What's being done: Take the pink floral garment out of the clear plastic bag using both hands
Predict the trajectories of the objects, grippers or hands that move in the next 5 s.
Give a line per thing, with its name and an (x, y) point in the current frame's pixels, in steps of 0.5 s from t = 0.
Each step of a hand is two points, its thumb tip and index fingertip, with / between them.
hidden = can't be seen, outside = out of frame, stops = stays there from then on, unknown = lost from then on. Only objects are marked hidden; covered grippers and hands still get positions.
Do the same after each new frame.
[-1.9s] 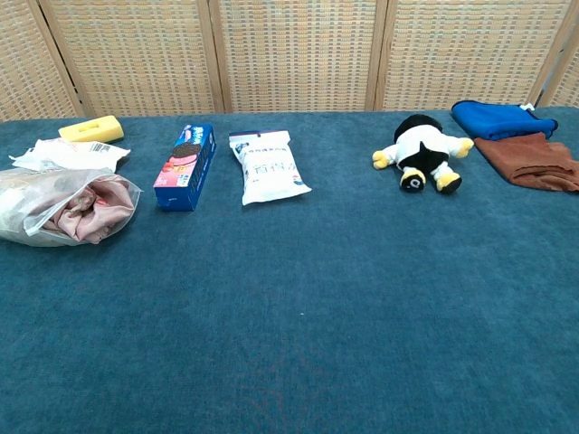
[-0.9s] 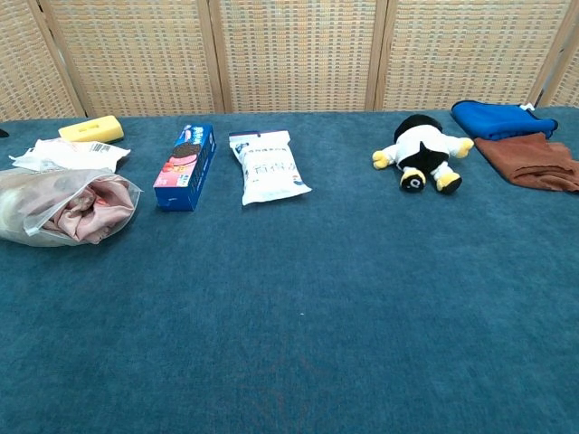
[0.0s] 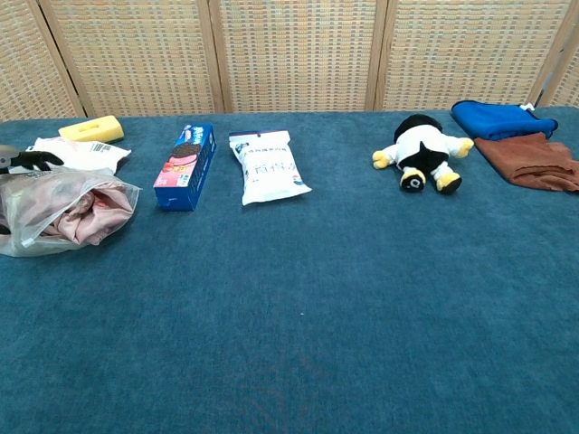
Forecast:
clear plastic bag: (54, 211) (45, 209) (93, 142) (218, 119) (330, 141) (366, 154) (384, 148) (381, 147) (377, 144) stops
pink floral garment: (61, 210) (56, 212) (112, 130) (233, 98) (347, 116) (383, 128) (402, 122) (400, 122) (397, 119) stops
left robot hand: (11, 232)/(63, 164) (16, 225)/(45, 179) (72, 164)/(105, 109) (200, 152)/(210, 101) (317, 174)/(313, 128) (352, 186)/(348, 140) (372, 181)/(366, 137) (368, 180)/(362, 136) (365, 176)/(359, 133) (367, 172)/(360, 130) (370, 173)/(362, 131)
right robot hand: outside outside outside outside outside (573, 72)/(577, 0) (500, 84)/(470, 18) (480, 75)/(440, 15) (481, 72)/(434, 14) (478, 68)/(420, 24) (470, 69)/(419, 41)

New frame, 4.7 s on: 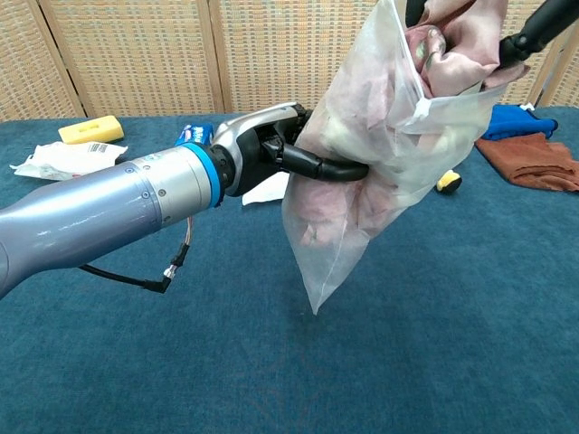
clear plastic bag: (378, 140) (380, 143) (378, 146) (353, 145) (354, 190) (396, 256) (410, 256) (421, 261) (421, 265) (419, 268) (417, 271)
pink floral garment: (398, 116) (400, 118) (398, 121) (375, 122) (371, 180) (413, 248) (430, 249) (441, 253) (441, 256) (440, 259) (438, 261)
left robot hand: (369, 171)/(362, 129) (370, 175)/(363, 132) (364, 176)/(357, 132) (337, 169)/(337, 125) (262, 184)/(286, 123) (205, 196)/(239, 120) (193, 251)/(245, 200) (221, 274)/(266, 235) (274, 255)/(312, 220) (303, 259)/(335, 231) (323, 259)/(341, 241)
right robot hand: (475, 65)/(413, 32) (466, 72)/(423, 47) (461, 76)/(427, 58) (436, 87)/(401, 69) (430, 151)/(397, 137) (474, 214)/(445, 185) (510, 215)/(477, 186) (522, 215)/(489, 189) (522, 223)/(490, 195) (521, 224)/(489, 197) (517, 224)/(487, 198)

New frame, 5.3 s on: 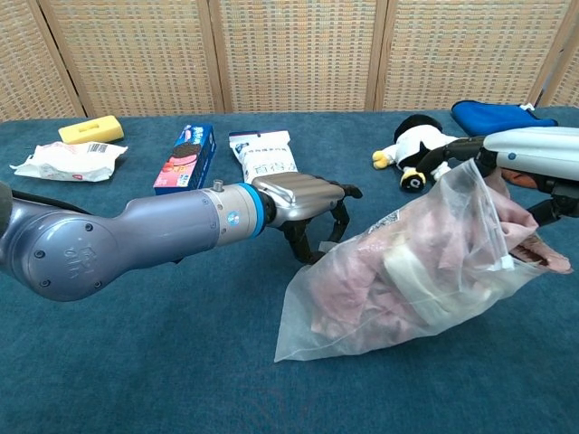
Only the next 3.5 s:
clear plastic bag: (414, 273) (413, 266) (396, 234) (310, 195) (147, 191) (100, 193) (107, 196) (107, 197)
pink floral garment: (438, 262) (436, 254) (436, 219) (458, 183) (529, 217) (509, 234) (501, 269) (498, 276)
left robot hand: (327, 256)/(329, 247) (324, 250)/(325, 241) (301, 222)/(301, 210) (201, 172)/(200, 160) (55, 141)/(52, 130) (0, 149)/(0, 137) outside outside
right robot hand: (514, 224)/(485, 197) (518, 217)/(489, 189) (535, 183)/(504, 158) (562, 140)/(526, 129) (577, 127)/(553, 115) (576, 144)/(553, 112) (565, 173)/(541, 52) outside

